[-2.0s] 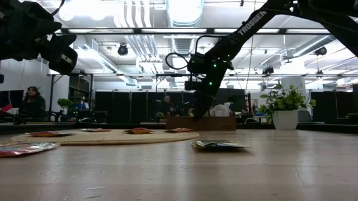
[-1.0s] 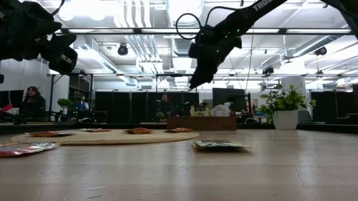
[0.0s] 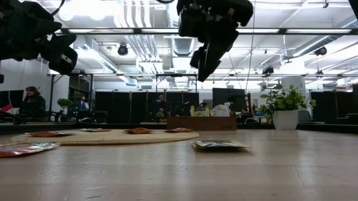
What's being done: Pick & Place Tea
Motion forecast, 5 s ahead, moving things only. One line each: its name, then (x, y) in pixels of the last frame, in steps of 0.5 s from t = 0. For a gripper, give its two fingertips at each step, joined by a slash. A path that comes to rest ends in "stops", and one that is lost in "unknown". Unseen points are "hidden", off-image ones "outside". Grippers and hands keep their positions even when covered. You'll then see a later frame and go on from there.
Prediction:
yellow tea packet: (220, 145) (220, 145) (220, 145) (219, 145) (218, 145) (208, 143) (192, 132) (170, 100) (162, 81) (178, 84) (194, 87)
robot's right gripper: (207, 67)/(201, 79) (200, 69)/(194, 77) (224, 102)/(215, 108) (232, 118)/(223, 119) (226, 149)/(216, 145) (211, 156)/(208, 152) (185, 135)/(185, 135) (160, 83)/(160, 83) (156, 73)/(156, 73) (184, 92)/(184, 92) (205, 85)/(205, 85)

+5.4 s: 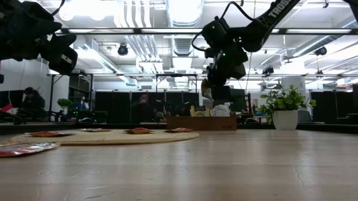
yellow tea packet: (207, 90) (204, 95) (201, 101) (197, 107) (197, 108) (197, 109) stops
robot's right gripper: (209, 85)/(209, 85) (200, 91)/(200, 91) (198, 97)/(198, 97) (198, 104)/(198, 104) (197, 104)/(197, 105) (196, 103)/(197, 106) (196, 96)/(198, 105) (194, 95)/(197, 104) (200, 88)/(208, 96) (195, 93)/(200, 90) (202, 107)/(206, 103)

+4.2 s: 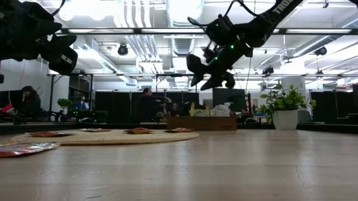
robot's right gripper: (191, 86)/(200, 90) (196, 97)/(199, 93) (203, 111)/(206, 106) (202, 117)/(204, 111) (207, 118)/(208, 111) (205, 116)/(206, 110) (207, 112)/(208, 105) (198, 112)/(199, 106) (199, 117)/(199, 111) (195, 110)/(196, 105) (198, 114)/(199, 109)

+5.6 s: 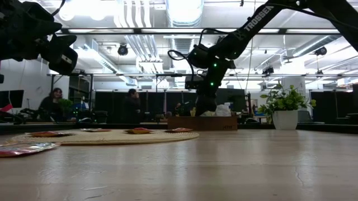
robot's left gripper: (72, 40)/(59, 30) (72, 40)/(59, 30) (72, 40)/(59, 30) (72, 41)/(60, 31) (85, 29)/(76, 19) (80, 4)/outside (89, 17)/(84, 5) (90, 19)/(85, 8) (91, 13)/(86, 2) outside outside
robot's right gripper: (195, 116)/(196, 111) (192, 100)/(195, 96) (184, 47)/(187, 53) outside/(192, 10) outside outside outside outside (277, 35)/(277, 35) (277, 55)/(277, 55) (277, 56)/(277, 56)

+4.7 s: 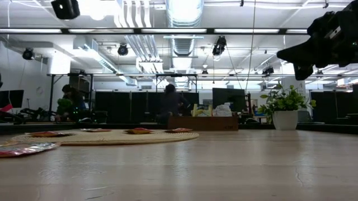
red tea packet: (3, 146) (3, 146) (3, 146) (3, 146) (3, 146) (3, 146) (3, 146) (3, 146) (2, 145) (15, 133) (22, 138)
red and silver tea packet: (22, 150) (22, 150) (22, 150) (22, 150) (22, 150) (22, 150) (22, 150) (22, 150) (22, 150) (29, 149) (34, 149)
robot's left gripper: outside outside (46, 23)/(45, 11) outside outside outside outside outside outside (16, 108)/(16, 108) (67, 76)/(67, 76)

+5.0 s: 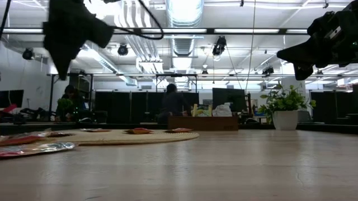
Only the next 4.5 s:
red tea packet: (22, 138) (22, 138) (22, 138) (22, 138) (22, 139) (21, 139) (27, 139) (30, 139) (52, 135) (66, 135)
robot's left gripper: (67, 76)/(67, 76) (75, 73)/(75, 72) (60, 93)/(58, 87) (40, 106)/(34, 99) (39, 126)/(33, 123) (36, 134)/(30, 131) (37, 134)/(33, 131) (33, 131)/(33, 131) (77, 90)/(77, 90) (106, 74)/(106, 74)

